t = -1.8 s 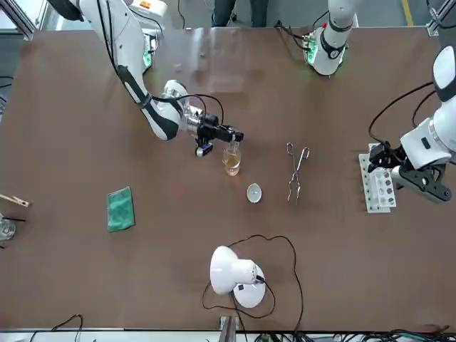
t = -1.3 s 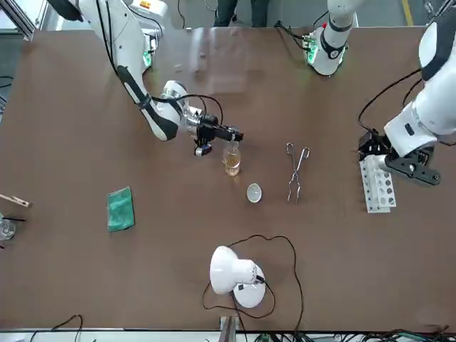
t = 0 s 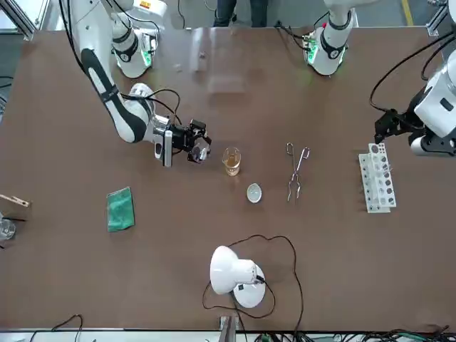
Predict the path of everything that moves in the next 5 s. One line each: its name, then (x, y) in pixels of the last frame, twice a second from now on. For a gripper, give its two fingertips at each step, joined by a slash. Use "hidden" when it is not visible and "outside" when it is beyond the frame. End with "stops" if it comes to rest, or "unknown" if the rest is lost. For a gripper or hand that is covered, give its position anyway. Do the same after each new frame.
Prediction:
small clear glass beaker: (200, 150) (176, 146) (144, 144) (119, 137) (112, 139) (111, 143) (114, 145) (116, 147) stops
left gripper: (211, 141)/(206, 157) (187, 138)/(182, 154) (154, 135)/(151, 152) (129, 130)/(127, 146) (122, 133)/(120, 147) (121, 136)/(120, 150) (124, 139)/(123, 152) (127, 143)/(126, 155) (130, 145)/(128, 157) stops
right gripper: (376, 143)/(410, 145) (377, 145)/(411, 147) (383, 149)/(418, 150) (387, 156)/(421, 156) (391, 152)/(426, 154) (400, 141)/(435, 148) (400, 143)/(436, 149) (401, 146)/(437, 151) stops

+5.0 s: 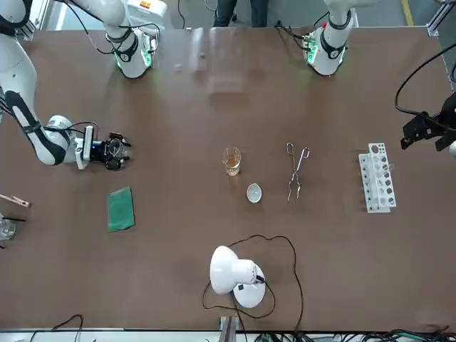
left gripper: (131, 145)/(130, 158) (131, 145)/(130, 160) (131, 146)/(130, 162) (132, 145)/(131, 164) (130, 143)/(130, 167) (128, 143)/(127, 168) (125, 143)/(124, 169) (124, 142)/(122, 166) (123, 140)/(121, 165) (117, 136)/(116, 163) (109, 131)/(110, 160)

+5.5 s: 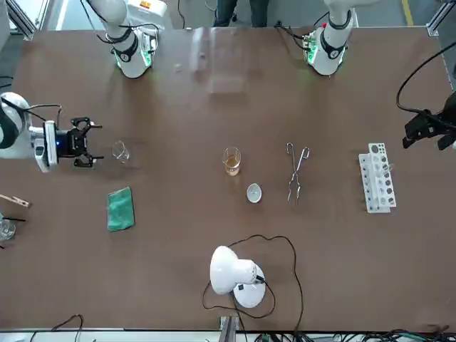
left gripper: (102, 127)/(104, 157) (102, 133)/(102, 166) (108, 145)/(103, 176) (110, 151)/(99, 176) (110, 153)/(91, 170) (90, 151)/(66, 164) (69, 142)/(40, 152) (53, 136)/(23, 144) (34, 133)/(3, 139) (51, 146)/(18, 150) (61, 150)/(30, 155)

